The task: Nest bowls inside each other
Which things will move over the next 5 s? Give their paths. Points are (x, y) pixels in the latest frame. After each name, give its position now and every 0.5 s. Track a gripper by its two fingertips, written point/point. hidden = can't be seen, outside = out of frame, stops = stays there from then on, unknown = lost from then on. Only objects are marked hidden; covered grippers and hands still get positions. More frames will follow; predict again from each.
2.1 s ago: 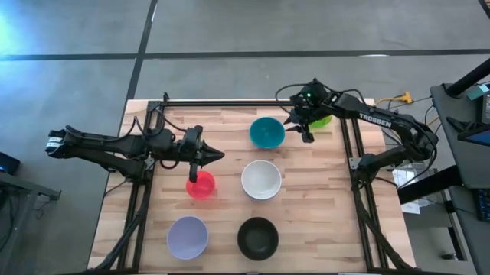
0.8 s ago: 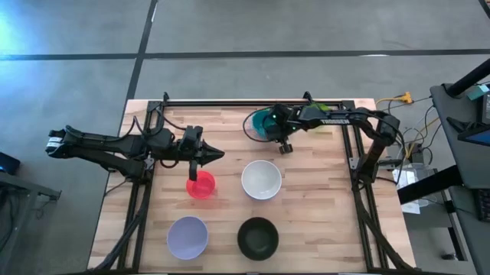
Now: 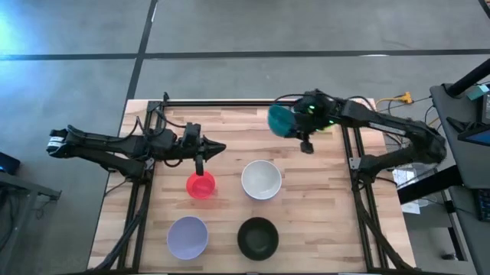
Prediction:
teal bowl: (283, 121) (277, 140) (266, 158) (253, 172) (255, 177) (260, 177) stops
robot's left gripper: (226, 145)/(226, 146) (228, 161)/(228, 161) (215, 169)/(215, 169) (209, 180)/(209, 180) (212, 179)/(212, 179) stops
robot's right gripper: (284, 136)/(284, 136) (290, 143)/(290, 143) (267, 174)/(267, 174) (251, 191)/(251, 191) (257, 197)/(257, 197) (260, 196)/(260, 196) (262, 199)/(262, 199) (257, 201)/(257, 197) (254, 198)/(254, 198) (256, 196)/(256, 196) (251, 167)/(251, 167)

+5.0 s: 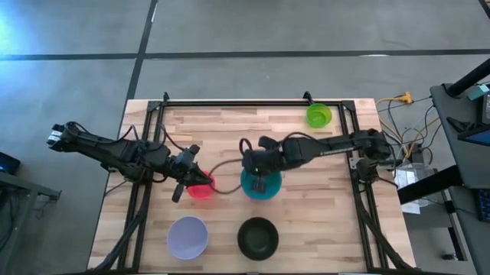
robot's left gripper: (212, 181)/(212, 182) (214, 177)/(214, 177) (214, 177)/(214, 177) (214, 177)/(214, 177) (214, 177)/(214, 177) (213, 179)/(213, 179) (195, 209)/(194, 210) (181, 206)/(181, 206) (175, 216)/(175, 217) (176, 214)/(179, 224) (182, 219)/(185, 230)
robot's right gripper: (251, 167)/(251, 167) (249, 163)/(249, 163) (247, 164)/(247, 164) (246, 163)/(246, 163) (246, 164)/(246, 164) (246, 160)/(246, 160) (279, 164)/(279, 164) (288, 170)/(288, 170) stops

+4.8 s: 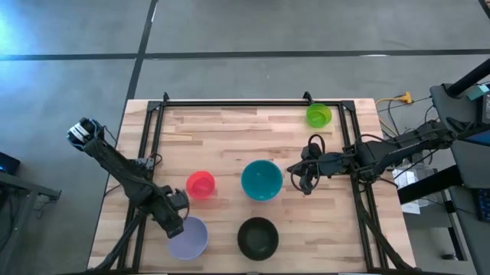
lavender bowl: (188, 238) (188, 239) (210, 214) (232, 190) (247, 175) (254, 175) (260, 175) (263, 175) stops
robot's left gripper: (178, 214)/(181, 225) (184, 224)/(184, 226) (185, 223)/(185, 223) (219, 188)/(219, 188) (250, 161)/(250, 161) (260, 161)/(260, 161) (252, 163)/(252, 163) (255, 158)/(255, 159) (250, 150)/(254, 157) (233, 143)/(236, 150) (206, 161)/(209, 167)
robot's right gripper: (287, 169)/(287, 169) (287, 170)/(287, 170) (287, 170)/(287, 169) (288, 155)/(288, 155) (302, 159)/(302, 159) (305, 161)/(305, 161) (306, 161)/(306, 161) (306, 162)/(306, 162) (303, 162)/(303, 162) (285, 169)/(285, 169) (313, 124)/(313, 124)

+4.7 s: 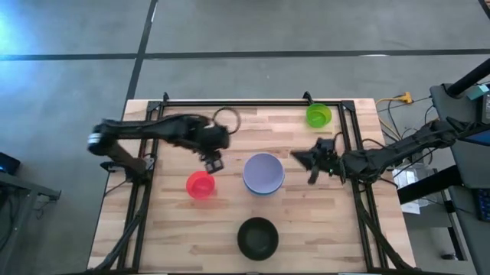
black bowl: (258, 238) (258, 238) (258, 238) (258, 238) (258, 238) (258, 238) (258, 241) (259, 226) (261, 182) (262, 156) (263, 161)
robot's left gripper: (217, 144)/(220, 152) (205, 175)/(207, 182) (210, 208)/(209, 215) (214, 211)/(212, 219) (213, 211)/(211, 219) (213, 211)/(211, 220) (212, 212)/(210, 221) (212, 212)/(210, 220) (213, 210)/(211, 218) (217, 202)/(216, 210) (219, 194)/(220, 202)
robot's right gripper: (290, 153)/(290, 153) (302, 150)/(302, 150) (297, 222)/(297, 222) (280, 247)/(282, 246) (280, 233)/(289, 231) (273, 227)/(280, 226) (269, 238)/(273, 237) (272, 224)/(272, 224) (273, 159)/(273, 159) (275, 148)/(275, 148) (275, 148)/(275, 148)

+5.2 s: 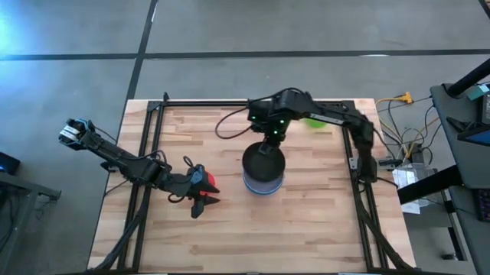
robot's left gripper: (220, 193)/(220, 200) (220, 193)/(220, 200) (220, 193)/(220, 200) (220, 193)/(220, 200) (220, 193)/(220, 200) (221, 193)/(221, 200) (220, 193)/(221, 200) (220, 193)/(221, 200) (219, 192)/(220, 200) (186, 177)/(191, 183) (186, 175)/(191, 178)
robot's right gripper: (270, 148)/(270, 148) (265, 158)/(265, 158) (269, 158)/(269, 158) (268, 160)/(269, 155) (265, 151)/(266, 146) (266, 155)/(266, 154) (268, 155)/(268, 155) (281, 160)/(281, 160) (276, 155)/(276, 155) (294, 153)/(294, 153) (302, 154)/(302, 154)

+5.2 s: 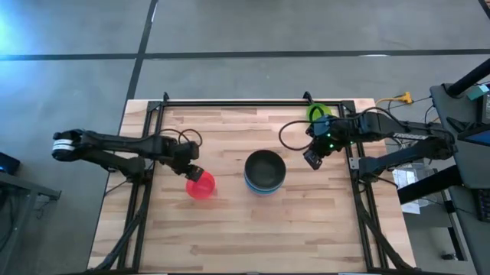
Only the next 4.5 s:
small red bowl: (201, 185) (206, 180) (211, 176) (233, 170) (257, 167) (262, 168) (261, 166) (264, 166) (264, 171) (263, 173)
robot's left gripper: (191, 173)/(196, 176) (191, 177)/(195, 180) (199, 176)/(199, 176) (223, 142)/(223, 142) (254, 160)/(254, 160) (252, 160)/(252, 160) (253, 158)/(253, 158) (256, 153)/(256, 153) (255, 161)/(255, 161) (256, 161)/(256, 161)
robot's right gripper: (303, 154)/(303, 154) (303, 154)/(303, 154) (303, 154)/(303, 154) (304, 153)/(304, 153) (315, 153)/(315, 153) (324, 150)/(325, 150) stops

